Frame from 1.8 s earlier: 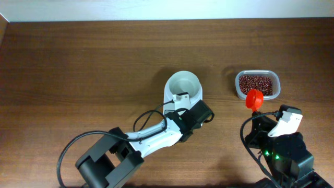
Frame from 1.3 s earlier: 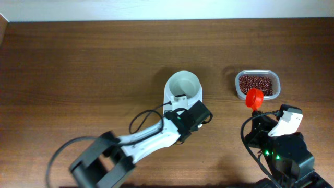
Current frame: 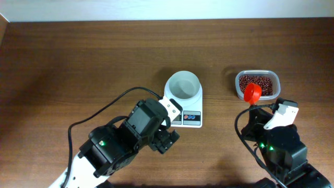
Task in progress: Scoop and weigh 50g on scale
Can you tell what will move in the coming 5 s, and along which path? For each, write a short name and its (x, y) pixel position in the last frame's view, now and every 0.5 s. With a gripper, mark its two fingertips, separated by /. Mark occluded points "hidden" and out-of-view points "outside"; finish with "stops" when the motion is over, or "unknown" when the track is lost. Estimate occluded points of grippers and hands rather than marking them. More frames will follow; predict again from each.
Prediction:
red measuring scoop: (253, 96) (252, 97) (252, 99) (251, 100) (250, 101) (250, 102) (250, 103) (250, 105) (249, 108) stops
robot's left gripper: (152, 109)/(174, 132) (145, 110)/(162, 138) (137, 111)/(153, 137) (134, 111)/(150, 137) (131, 109)/(145, 137) (132, 111)/(144, 139) (124, 105)/(140, 131) (128, 105)/(143, 132) (126, 104)/(143, 129) (127, 105)/(143, 129) (128, 105)/(143, 129)
robot's right gripper: (253, 106)/(253, 107) (252, 107)/(252, 107) (252, 109)/(252, 109) (251, 110)/(251, 110) (250, 110)/(251, 111) (250, 112)/(251, 112) (250, 114)/(251, 114) (251, 116)/(251, 116) (250, 118)/(250, 118) stops

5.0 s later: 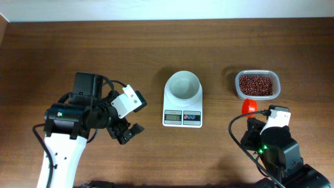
robot's right gripper: (250, 119)/(250, 119) (250, 119)/(250, 119) (250, 119)/(250, 119) (250, 119)/(250, 119) (250, 119)/(250, 119) (250, 119)/(250, 119) (250, 119)/(251, 119) (258, 105)/(258, 105) (262, 92)/(262, 92) (264, 82)/(264, 82) (264, 87)/(264, 87)

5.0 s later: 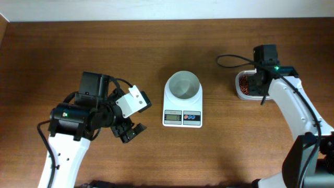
red measuring scoop: hidden hidden (268, 88) (268, 88) (268, 88) (269, 87) (270, 86) (272, 85) (253, 83) (234, 80) (211, 80)
robot's right gripper: (264, 87)/(264, 87) (270, 81)/(270, 81) (263, 87)/(263, 87) (268, 88)/(268, 88) (267, 88)/(267, 88) (273, 88)/(273, 88) (278, 87)/(278, 87) (281, 87)/(281, 87) (275, 84)/(275, 84) (244, 81)/(244, 81) (220, 81)/(220, 81)

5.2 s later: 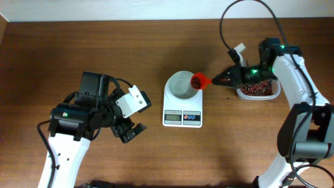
red measuring scoop: (201, 81) (194, 83) (194, 81) (193, 80) (189, 83) (189, 82) (188, 81) (187, 80) (205, 77) (245, 73) (258, 79)
robot's right gripper: (212, 81)/(212, 81) (203, 82)/(203, 82) (204, 81)/(204, 81) (203, 80)/(203, 80) (200, 82)/(200, 82) (200, 82)/(200, 82) (200, 82)/(200, 82) (199, 78)/(199, 78) (219, 80)/(219, 79) (260, 67)/(260, 67) (265, 82)/(265, 82)

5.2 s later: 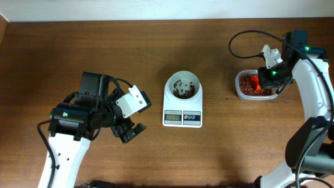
red measuring scoop: (257, 83) (252, 84) (262, 83) (268, 80) (253, 76) (221, 78) (193, 80) stops
robot's right gripper: (260, 83)/(260, 83) (251, 87)/(251, 87) (270, 85)/(271, 85) (278, 84)/(278, 84) (268, 79)/(268, 80) (225, 79)/(225, 79) (202, 81)/(202, 81) (201, 83)/(201, 83) (201, 82)/(201, 82) (201, 81)/(201, 80) (199, 80)/(199, 79)

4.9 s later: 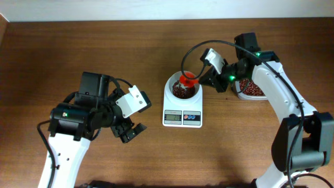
red measuring scoop: (190, 79) (189, 80) (190, 78) (215, 72) (254, 77) (264, 86) (255, 87) (258, 88) (265, 85) (240, 83) (208, 80)
robot's right gripper: (199, 81)/(199, 81) (198, 82)/(198, 82) (197, 79)/(197, 79) (222, 71)/(222, 71) (265, 80)/(265, 80) (269, 90)/(269, 90) (256, 89)/(256, 89) (266, 89)/(266, 89) (276, 89)/(276, 89) (263, 82)/(263, 82) (219, 81)/(219, 81)

